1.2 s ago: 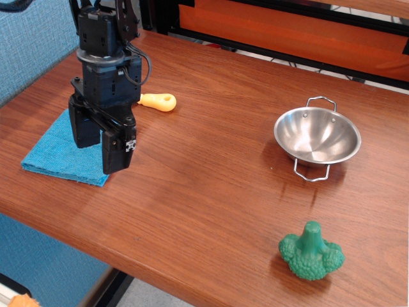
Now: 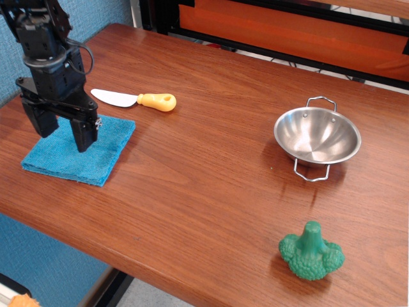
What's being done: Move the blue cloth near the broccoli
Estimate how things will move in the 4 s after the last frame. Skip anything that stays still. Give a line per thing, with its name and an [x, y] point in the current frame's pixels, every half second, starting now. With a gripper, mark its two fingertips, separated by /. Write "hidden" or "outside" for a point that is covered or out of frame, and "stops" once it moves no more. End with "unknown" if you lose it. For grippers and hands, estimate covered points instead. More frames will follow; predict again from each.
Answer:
blue cloth: [81, 146] [81, 146] [83, 147] [92, 151] [123, 165] [164, 181] [205, 196] [209, 203] [209, 203]
black robot gripper: [49, 134]/[84, 150] [51, 137]/[86, 151] [56, 139]/[90, 152] [66, 141]/[101, 157] [96, 153]/[131, 171] [136, 168]/[173, 188] [177, 182]/[214, 205] [179, 166]/[218, 187] [175, 136]/[216, 156]

